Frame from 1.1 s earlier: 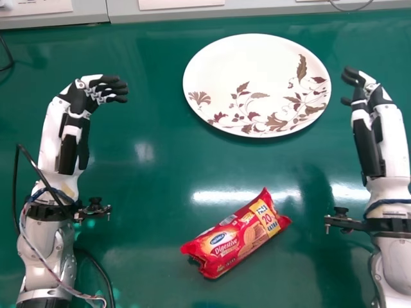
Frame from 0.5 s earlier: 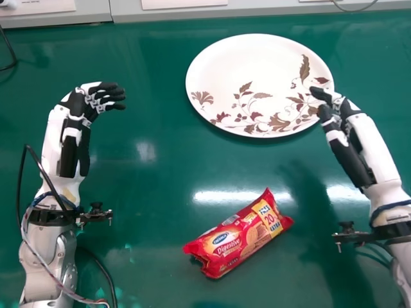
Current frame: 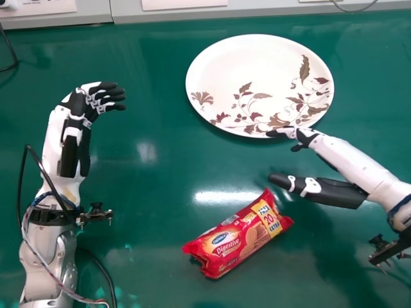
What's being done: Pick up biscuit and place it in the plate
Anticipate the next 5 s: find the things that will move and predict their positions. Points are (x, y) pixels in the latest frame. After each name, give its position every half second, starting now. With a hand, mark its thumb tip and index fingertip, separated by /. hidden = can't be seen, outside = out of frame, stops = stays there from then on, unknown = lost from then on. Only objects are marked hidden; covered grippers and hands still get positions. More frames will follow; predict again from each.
red biscuit packet: (238, 235) (238, 235) (238, 235) (238, 235) (237, 234) (234, 229) (236, 218) (235, 208) (239, 165) (264, 78) (274, 36)
left robot hand: (79, 94)/(117, 85) (81, 94)/(116, 83) (83, 94)/(117, 83) (82, 93)/(116, 83) (80, 92)/(114, 81) (80, 91)/(113, 80) (78, 89)/(111, 80) (77, 88)/(111, 79) (76, 88)/(110, 78) (75, 86)/(110, 77) (73, 85)/(108, 74)
right robot hand: (269, 178)/(266, 134) (249, 222)/(239, 162) (249, 239)/(233, 173) (253, 264)/(230, 196) (250, 269)/(225, 206) (235, 257)/(228, 205) (226, 231)/(231, 197) (223, 218)/(232, 188) (229, 176)/(241, 142) (252, 91)/(272, 52) (260, 45)/(281, 16)

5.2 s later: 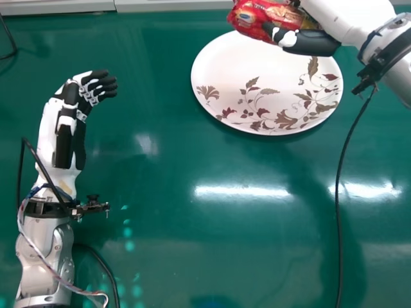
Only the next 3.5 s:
red biscuit packet: (277, 19) (280, 37) (282, 55) (281, 64) stops
left robot hand: (73, 84)/(108, 73) (73, 83)/(109, 72) (74, 81)/(110, 71) (76, 80)/(112, 70) (79, 78)/(114, 68) (80, 76)/(116, 67) stops
right robot hand: (263, 26)/(284, 1) (265, 42)/(287, 20) (268, 58)/(289, 39) (269, 68)/(290, 36) (281, 45)/(302, 15) (344, 0)/(356, 0) (386, 28)/(372, 12) (395, 67)/(379, 47)

